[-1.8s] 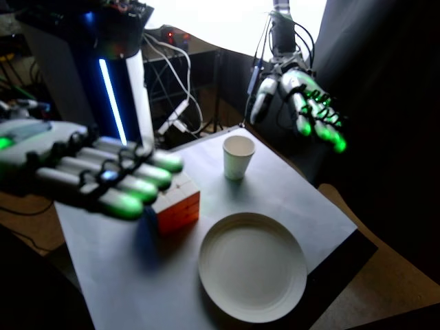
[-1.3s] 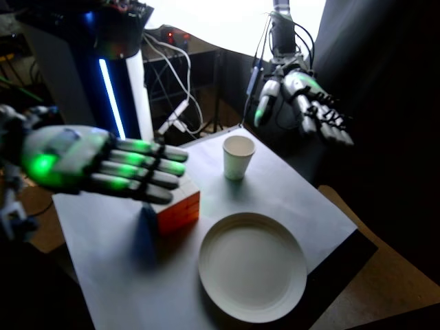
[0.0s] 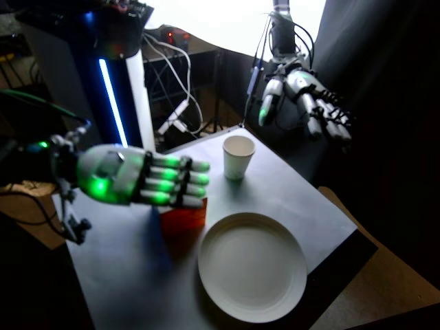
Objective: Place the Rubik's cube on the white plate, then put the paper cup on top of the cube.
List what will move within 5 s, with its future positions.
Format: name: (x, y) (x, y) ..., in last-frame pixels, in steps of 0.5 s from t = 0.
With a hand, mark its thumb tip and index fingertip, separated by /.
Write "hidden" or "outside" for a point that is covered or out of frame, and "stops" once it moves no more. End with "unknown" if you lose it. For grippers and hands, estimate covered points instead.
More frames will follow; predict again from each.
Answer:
Rubik's cube: (177, 202) (175, 200) (170, 198) (178, 197) (214, 206) (242, 229) (242, 248) (243, 255) stops
left robot hand: (167, 168)/(209, 166) (170, 172)/(207, 185) (165, 172)/(192, 178) (171, 164)/(200, 163) (208, 167)/(244, 165) (242, 194)/(288, 205) (239, 213)/(295, 242) (242, 216)/(302, 247) (238, 192)/(300, 230) (196, 177)/(247, 210) (149, 174)/(187, 194)
right robot hand: (262, 124)/(316, 138) (262, 126)/(317, 138) (262, 128)/(316, 139) (263, 130)/(317, 138) (268, 132)/(322, 137) (272, 133)/(327, 137) (274, 133)/(328, 136) (274, 133)/(330, 138) (274, 133)/(328, 138) (269, 133)/(323, 139) (258, 123)/(312, 130)

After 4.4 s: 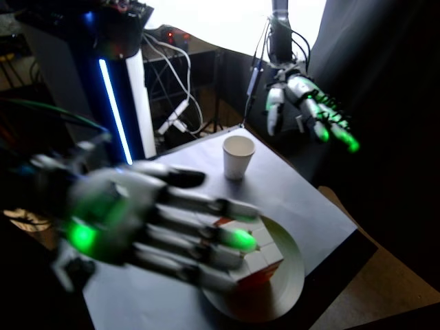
white paper cup: (238, 157) (238, 157) (238, 157) (239, 156) (243, 154) (246, 152) (257, 147) (268, 155) (269, 170) (255, 202) (248, 223)
left robot hand: (205, 178)/(259, 213) (158, 175)/(199, 197) (129, 175)/(160, 189) (127, 177)/(156, 193) (128, 179)/(157, 194) (128, 180)/(158, 195) (130, 182)/(161, 197) (130, 185)/(161, 202) (131, 187)/(162, 202) (130, 188)/(160, 204) (129, 188)/(158, 205)
right robot hand: (271, 135)/(325, 141) (261, 125)/(314, 132) (246, 121)/(292, 131) (235, 123)/(266, 141) (237, 125)/(260, 146) (239, 128)/(255, 151) (248, 125)/(259, 149) (257, 129)/(271, 157) (256, 137)/(275, 171) (244, 166)/(263, 210) (235, 189)/(258, 237)

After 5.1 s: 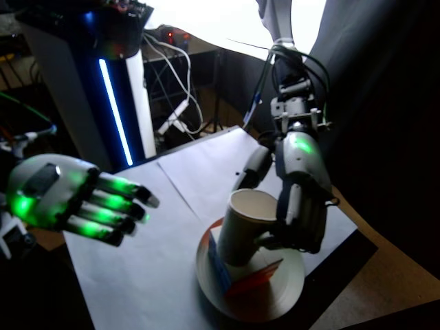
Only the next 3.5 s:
white paper cup: (247, 226) (250, 224) (250, 224) (251, 221) (255, 218) (259, 220) (262, 224) (262, 224)
right robot hand: (234, 193)/(258, 242) (239, 197)/(263, 237) (240, 195)/(263, 237) (242, 190)/(262, 233) (243, 188)/(266, 233) (242, 193)/(272, 242) (241, 184)/(284, 233) (249, 160)/(307, 199)

